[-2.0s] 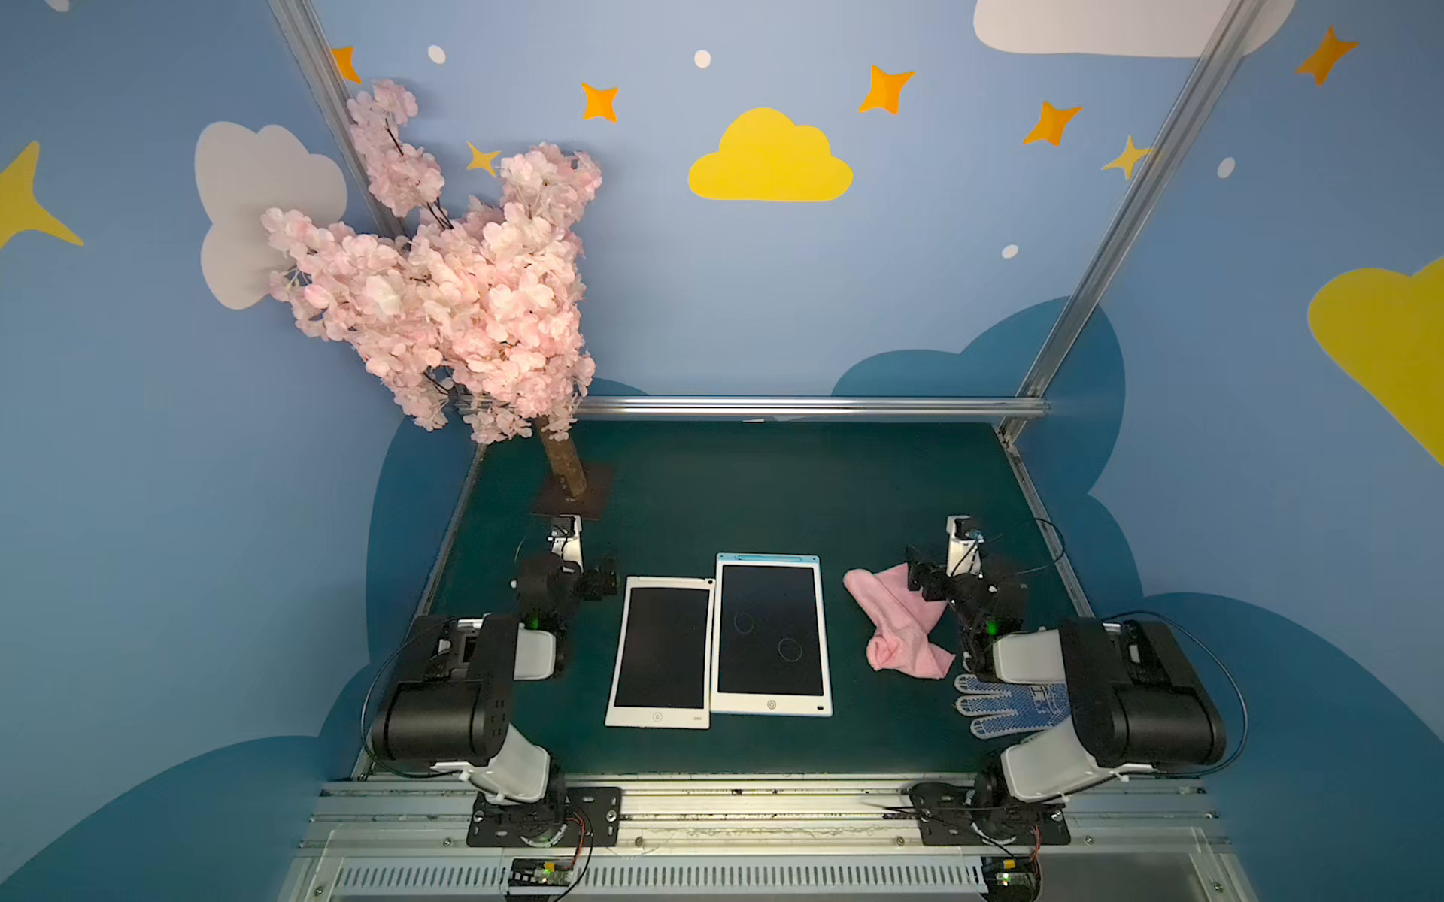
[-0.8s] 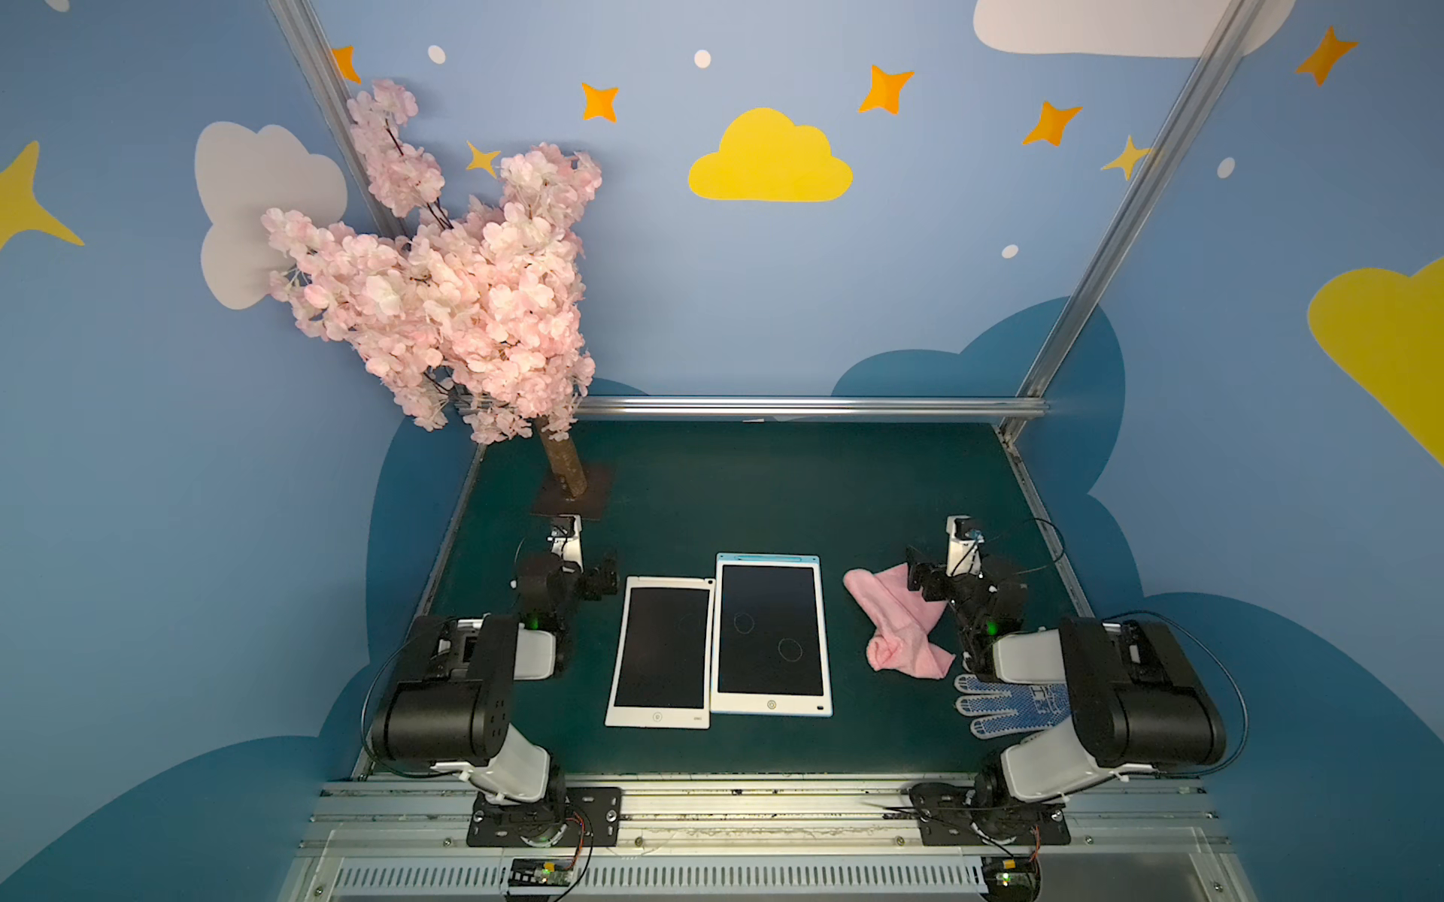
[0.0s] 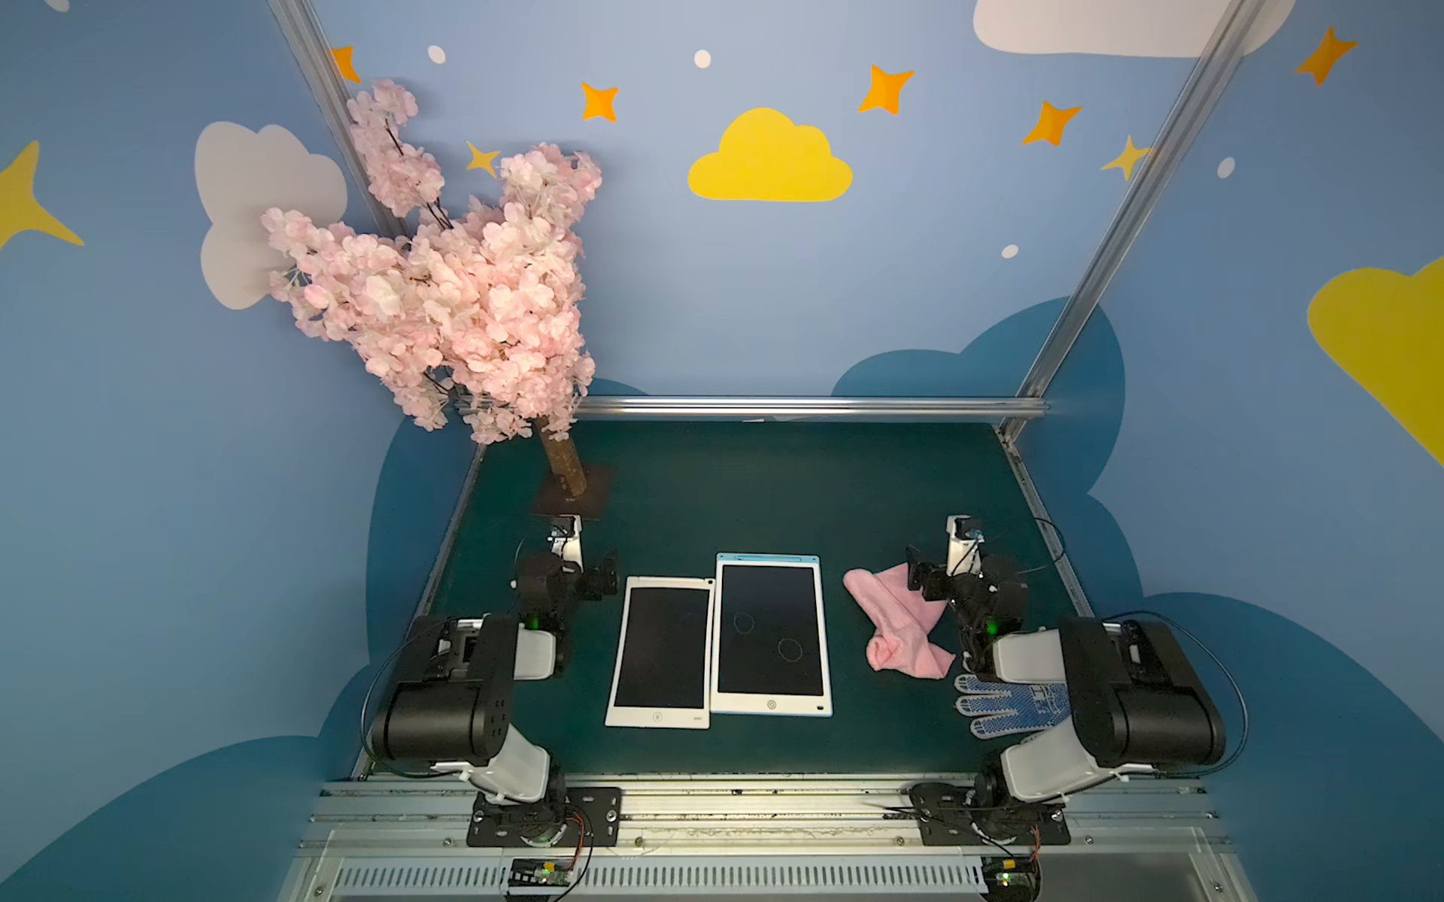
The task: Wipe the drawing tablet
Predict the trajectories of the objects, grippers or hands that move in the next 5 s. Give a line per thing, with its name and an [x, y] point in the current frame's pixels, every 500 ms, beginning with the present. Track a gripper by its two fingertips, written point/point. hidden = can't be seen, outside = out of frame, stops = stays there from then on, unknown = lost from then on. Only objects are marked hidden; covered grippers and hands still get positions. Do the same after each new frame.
blue-edged drawing tablet: [769, 634] [769, 634] [769, 634] [769, 634] [769, 634] [769, 634] [770, 633] [772, 628] [782, 610] stops
left gripper: [614, 564]/[607, 559] [614, 543]/[607, 539] [605, 395]/[587, 392] [674, 512]/[658, 502] [721, 576]/[705, 565] [735, 565]/[720, 565] [731, 557]/[717, 555] stops
right gripper: [907, 555]/[914, 548] [923, 528]/[930, 521] [990, 370]/[1002, 345] [937, 515]/[948, 494] [828, 615]/[838, 591] [758, 687]/[767, 658] [725, 675]/[734, 644] [739, 660]/[754, 638] [797, 657]/[798, 628] [879, 615]/[885, 591] [895, 603]/[930, 606]

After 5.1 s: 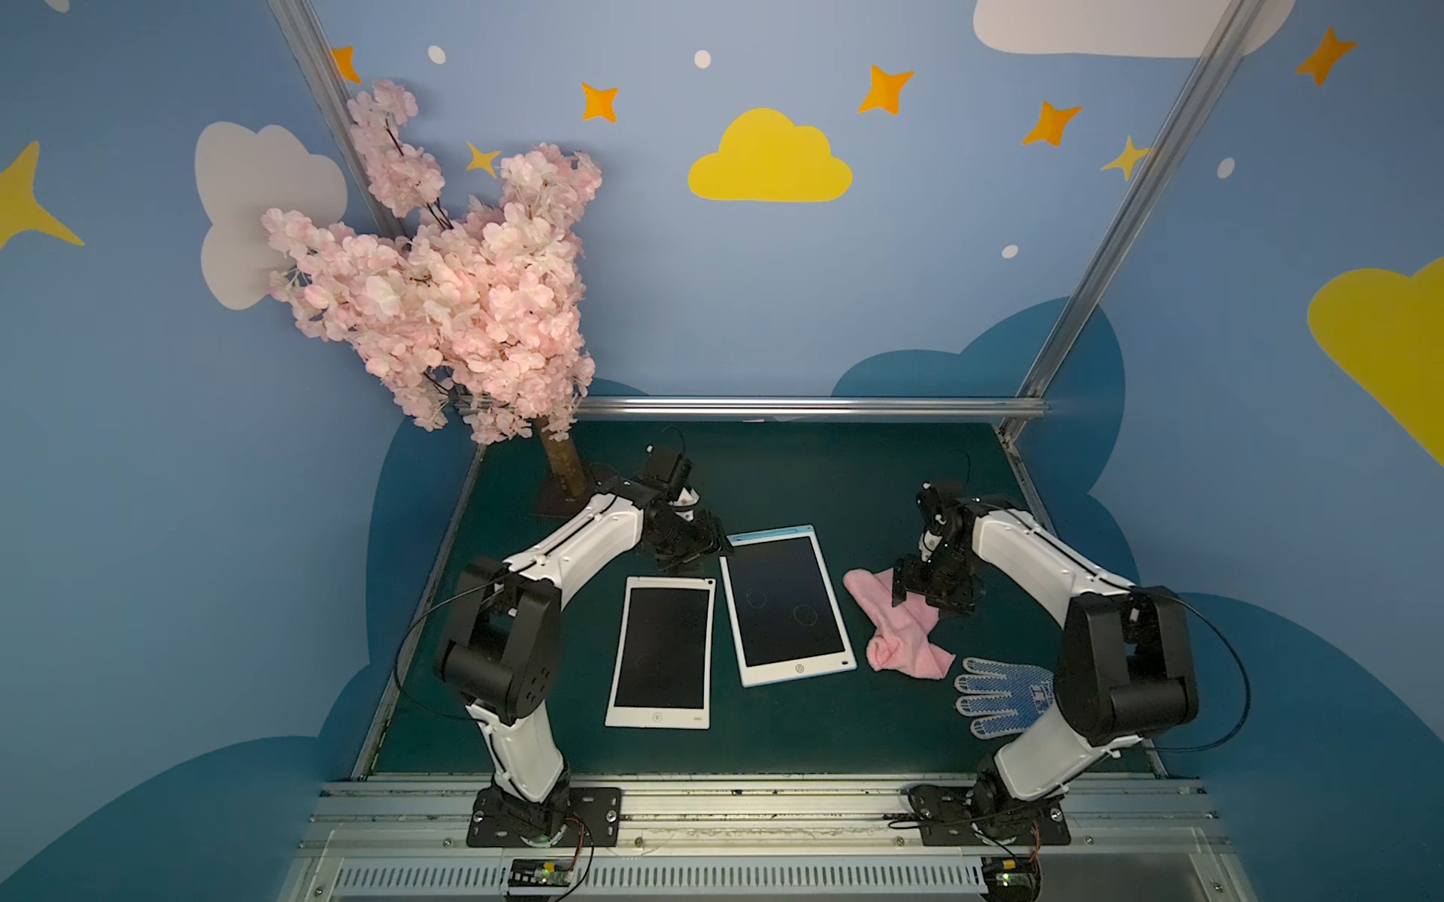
pink cloth: [902, 616] [900, 625] [910, 580] [867, 570] [812, 568] [777, 565] [750, 559] [737, 550] [751, 558] [750, 564] [742, 566]
left gripper: [731, 550]/[718, 550] [738, 555]/[722, 555] [732, 558]/[716, 558] [727, 550]/[712, 551] [723, 539]/[707, 541] [715, 538]/[697, 545] [706, 539]/[685, 552] [703, 545]/[677, 564] [730, 576]/[707, 596] [736, 603]/[710, 623] [733, 606]/[706, 627]
right gripper: [896, 602]/[934, 609] [905, 618]/[916, 622] [910, 575]/[920, 579] [870, 566]/[879, 571] [818, 566]/[827, 571] [782, 560]/[791, 564] [751, 551]/[760, 553] [736, 538]/[746, 540] [749, 542]/[758, 545] [747, 548]/[756, 550] [740, 551]/[749, 553]

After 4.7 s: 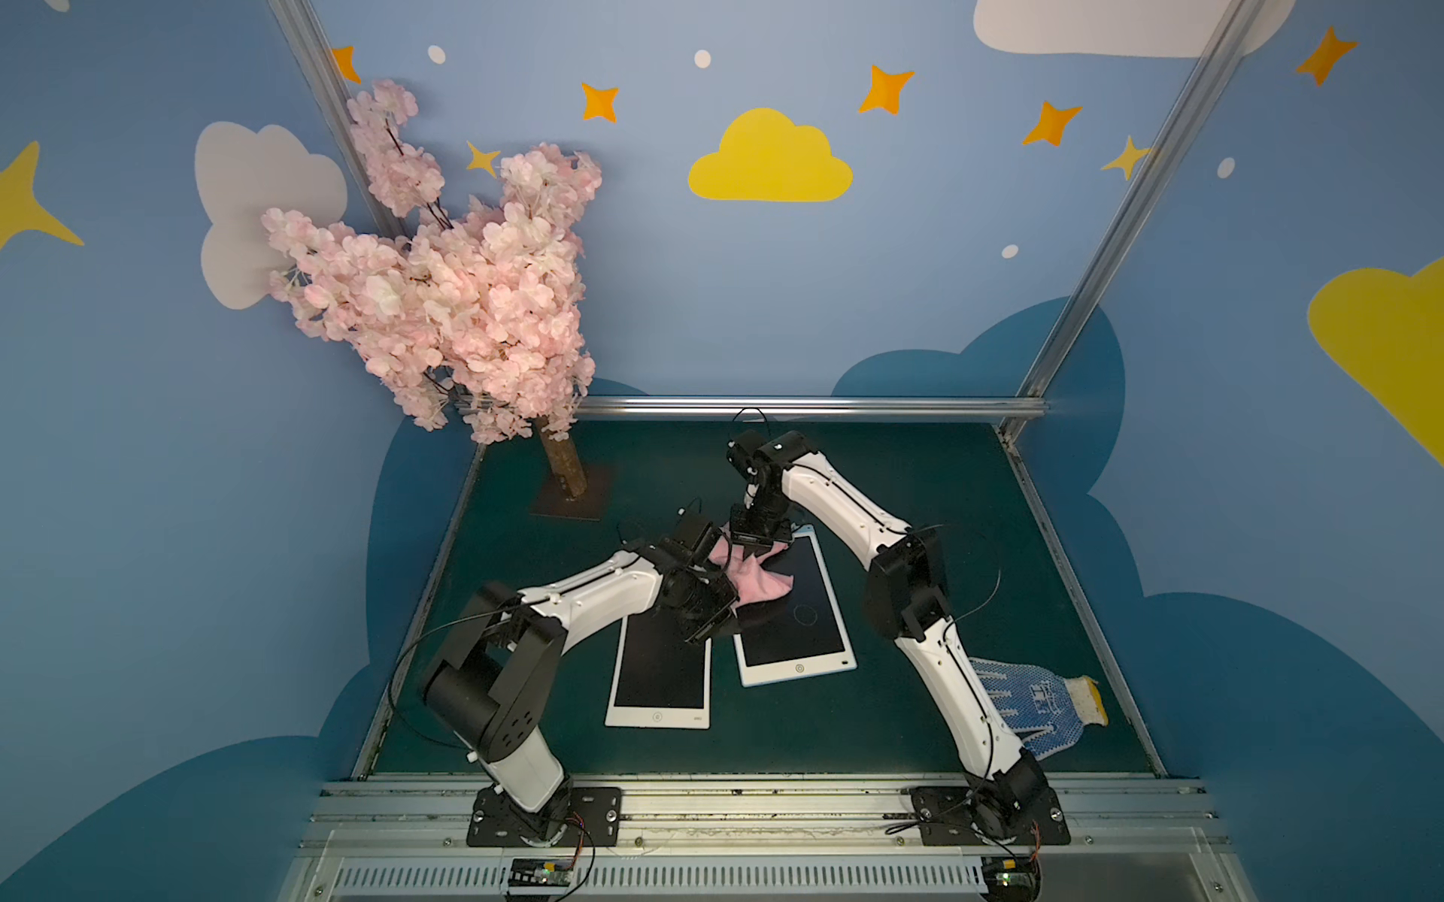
pink cloth: [749, 566] [738, 566] [766, 561] [791, 560] [757, 567] [781, 559] [779, 568] [765, 570] [752, 568] [781, 571] [811, 590]
left gripper: [738, 613]/[711, 634] [730, 600]/[703, 622] [720, 584]/[694, 608] [717, 561]/[693, 583] [709, 537]/[686, 557] [713, 520]/[691, 540] stops
right gripper: [747, 550]/[756, 552] [735, 552]/[745, 554] [768, 546]/[777, 548] [796, 544]/[805, 546] [760, 551]/[769, 553] [785, 543]/[794, 546] [780, 552]/[789, 554] [766, 553]/[775, 555] [754, 551]/[763, 553] [782, 554]/[791, 557] [811, 572]/[820, 575]

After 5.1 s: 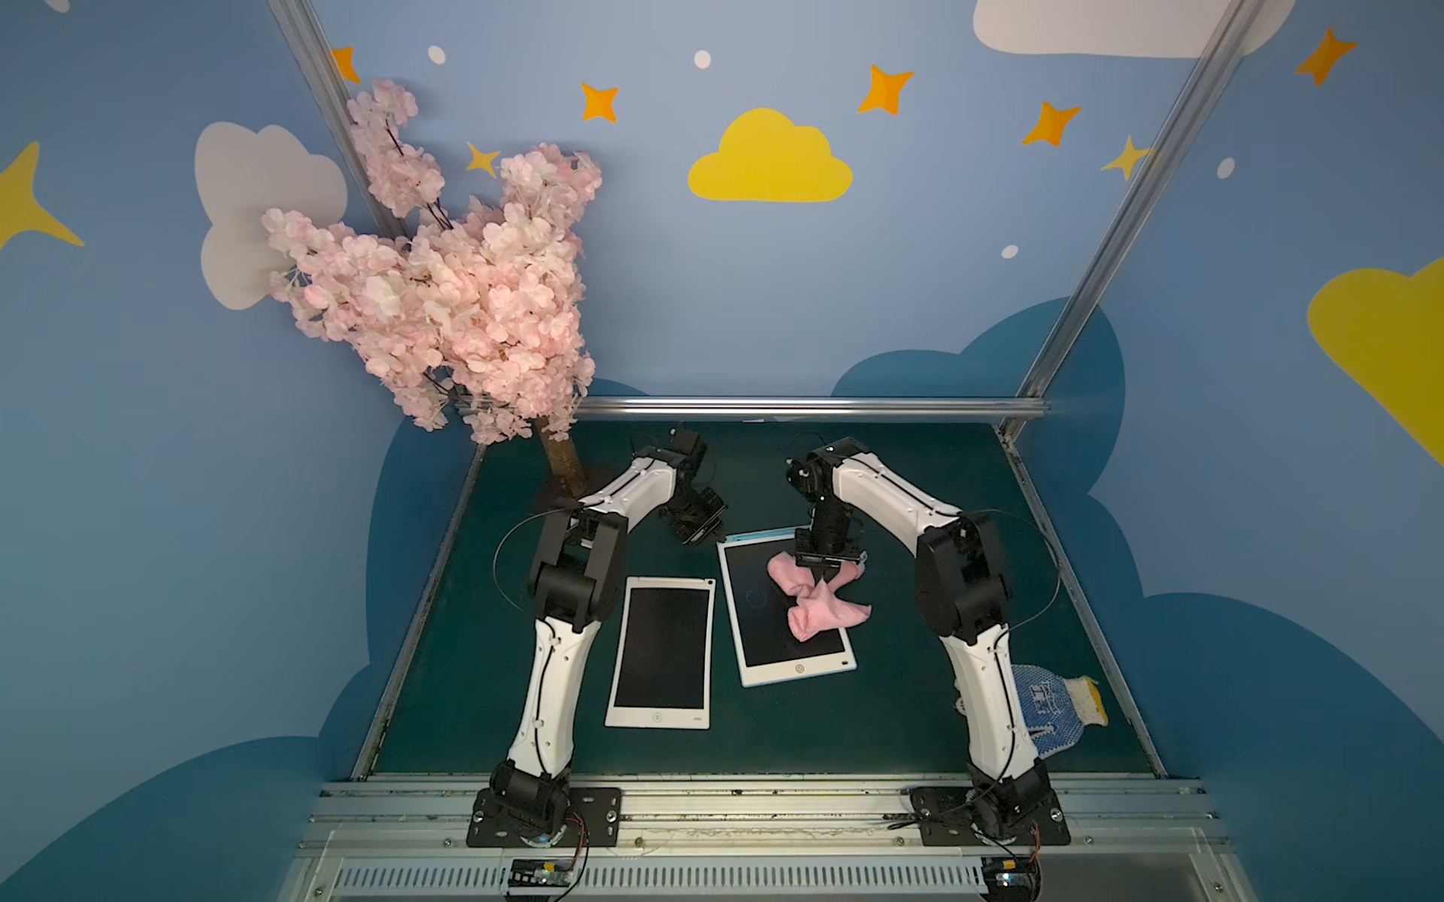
pink cloth: [819, 595] [766, 577] [806, 607] [789, 620] [817, 645] [793, 659] [844, 661] [834, 657] [763, 634] [749, 597] [754, 593]
right gripper: [819, 577]/[828, 580] [766, 559]/[775, 561] [811, 587]/[820, 589] [794, 602]/[803, 604] [822, 628]/[831, 630] [797, 644]/[806, 646] [848, 647]/[858, 649] [838, 641]/[847, 643] [768, 616]/[777, 618] [754, 577]/[763, 579] [756, 575]/[765, 577]

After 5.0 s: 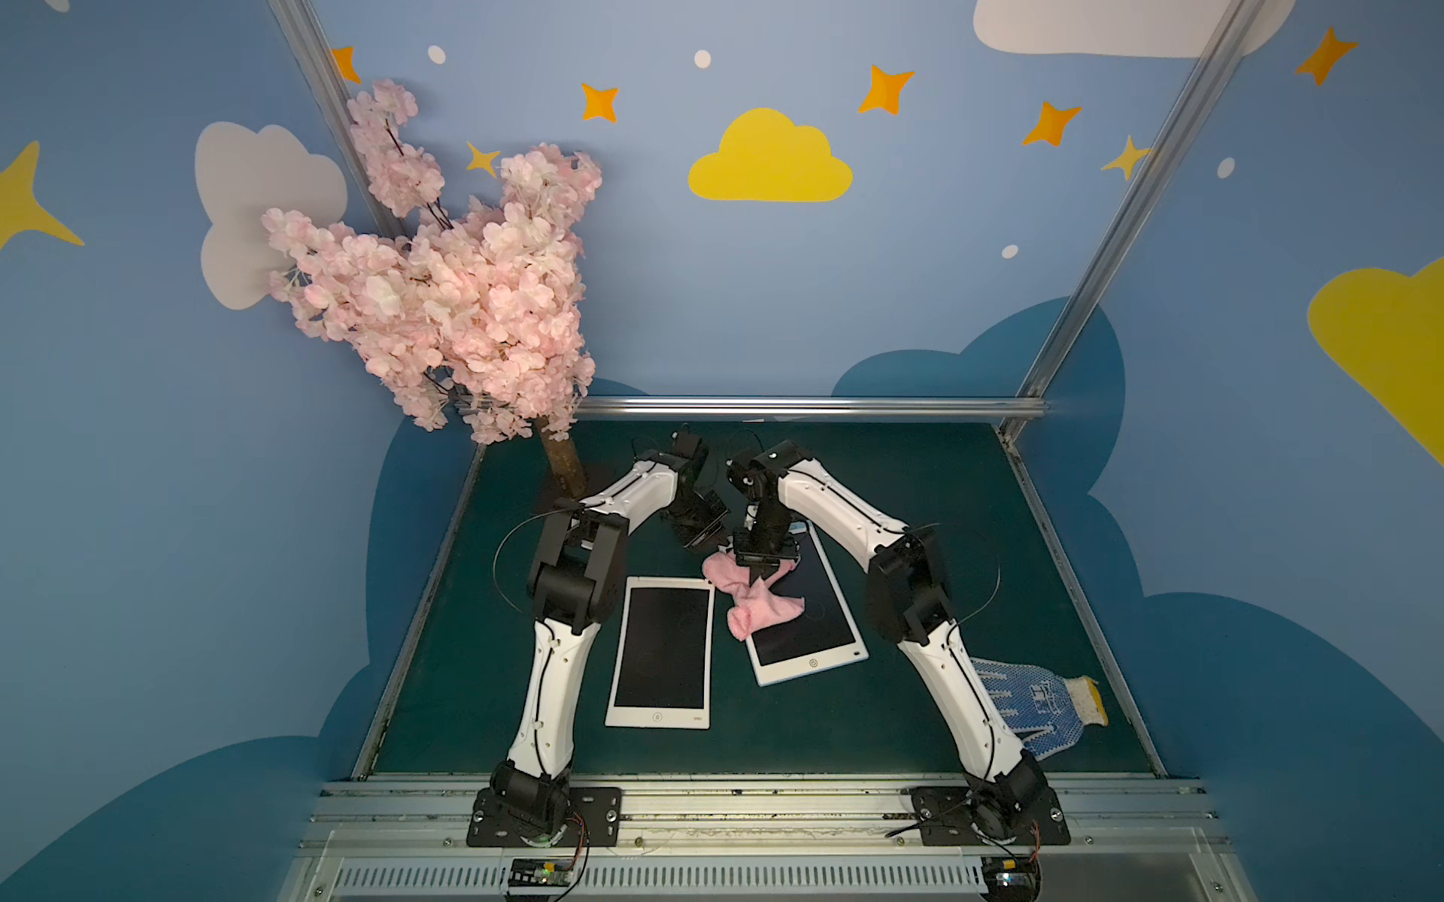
pink cloth: [754, 593] [756, 589] [755, 584] [746, 579] [736, 575] [732, 580] [740, 597] [760, 628] [775, 656] [777, 674] [777, 669]
right gripper: [756, 575]/[765, 577] [757, 571]/[766, 573] [755, 567]/[764, 569] [748, 563]/[757, 565] [741, 558]/[750, 561] [738, 561]/[747, 563] [745, 576]/[754, 578] [764, 606]/[773, 608] [779, 634]/[788, 636] [782, 651]/[791, 654] [782, 648]/[791, 651]

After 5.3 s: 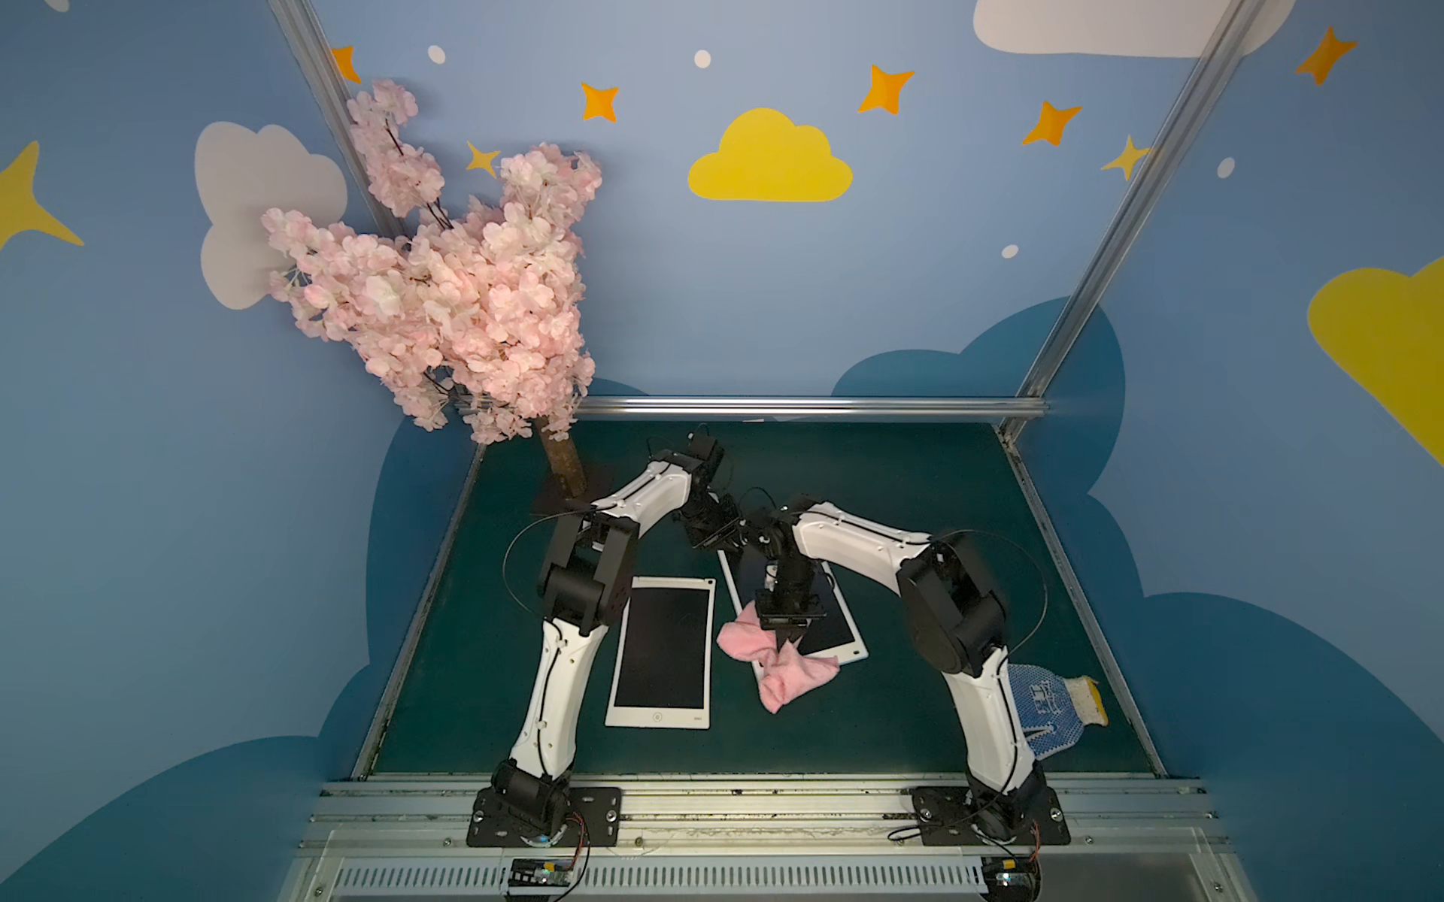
pink cloth: [776, 656] [824, 636] [795, 653] [819, 673] [810, 676] [808, 667] [810, 667] [809, 667] [798, 666] [802, 666] [815, 665]
right gripper: [781, 638]/[790, 640] [828, 616]/[837, 618] [800, 635]/[809, 637] [824, 655]/[833, 657] [814, 657]/[823, 659] [811, 649]/[820, 652] [814, 650]/[823, 653] [810, 653]/[819, 655] [797, 657]/[806, 659] [803, 661]/[812, 663] [817, 661]/[826, 663]

